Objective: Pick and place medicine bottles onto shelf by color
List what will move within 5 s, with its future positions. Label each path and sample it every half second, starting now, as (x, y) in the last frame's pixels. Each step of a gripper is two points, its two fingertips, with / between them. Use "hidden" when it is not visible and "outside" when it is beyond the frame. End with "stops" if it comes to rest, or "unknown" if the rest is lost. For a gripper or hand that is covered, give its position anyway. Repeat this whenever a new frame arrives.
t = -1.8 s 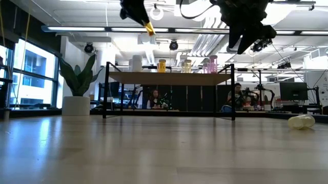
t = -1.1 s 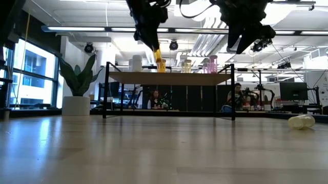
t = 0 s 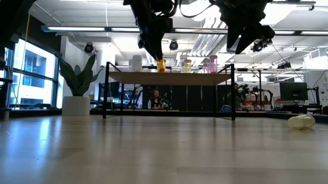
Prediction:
robot's left gripper: (158, 61)/(160, 59) (158, 61)/(160, 59) (159, 60)/(162, 59) (158, 60)/(161, 59) (158, 60)/(160, 59) (159, 51)/(161, 50) (157, 34)/(159, 32) (150, 40)/(151, 36) (143, 35)/(144, 31) (144, 17)/(145, 13) (152, 9)/(153, 5)
robot's right gripper: (229, 49)/(236, 54) (229, 49)/(236, 54) (229, 49)/(236, 54) (229, 49)/(236, 54) (229, 49)/(236, 54) (229, 49)/(236, 54) (229, 47)/(238, 53) (256, 52)/(269, 55) (275, 59)/(292, 59) (295, 76)/(318, 74) (269, 86)/(287, 86)

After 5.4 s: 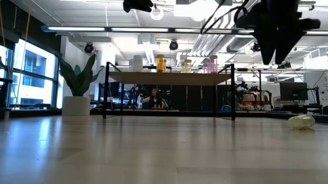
pale yellow medicine bottle: (301, 122) (301, 122) (301, 122) (301, 122) (301, 120) (279, 103) (205, 52) hidden hidden hidden hidden
robot's left gripper: (151, 11)/(152, 6) (149, 12)/(151, 8) (149, 13)/(151, 8) (149, 13)/(151, 8) (148, 14)/(150, 9) (140, 13)/(141, 9) outside outside outside outside outside
robot's right gripper: (267, 65)/(278, 64) (292, 78)/(288, 82) (293, 93)/(278, 95) (308, 120)/(289, 121) (306, 127)/(292, 128) (279, 109)/(270, 111) (191, 48)/(190, 55) (158, 3)/(158, 12) outside outside outside

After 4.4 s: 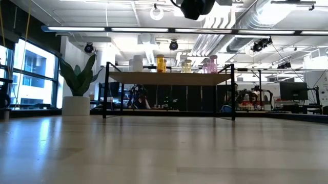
robot's right gripper: outside outside outside (152, 4)/(154, 7) (153, 9)/(155, 12) (152, 5)/(155, 7) outside outside outside stops

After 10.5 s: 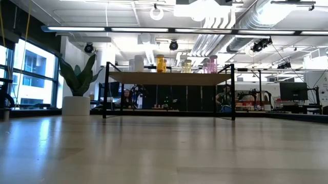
robot's right gripper: outside outside outside outside outside outside outside (173, 4)/(172, 15) (180, 2)/(179, 10) outside outside

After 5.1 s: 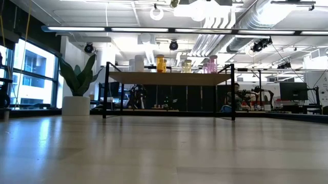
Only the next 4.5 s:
pale yellow medicine bottle: (175, 2) (176, 8) (176, 8) (176, 8) (176, 8) (180, 12) (183, 13) (187, 18) (188, 31) (190, 42)
robot's left gripper: outside (180, 6)/(184, 4) (179, 6)/(183, 5) (181, 4)/(185, 3) (181, 4)/(185, 3) (178, 8)/(184, 6) (170, 8)/(177, 7) outside outside outside
robot's right gripper: outside outside outside/(178, 3) outside/(178, 2) outside/(178, 1) outside/(180, 5) (181, 1)/(181, 6) outside (193, 10)/(194, 15) (185, 37)/(186, 41)

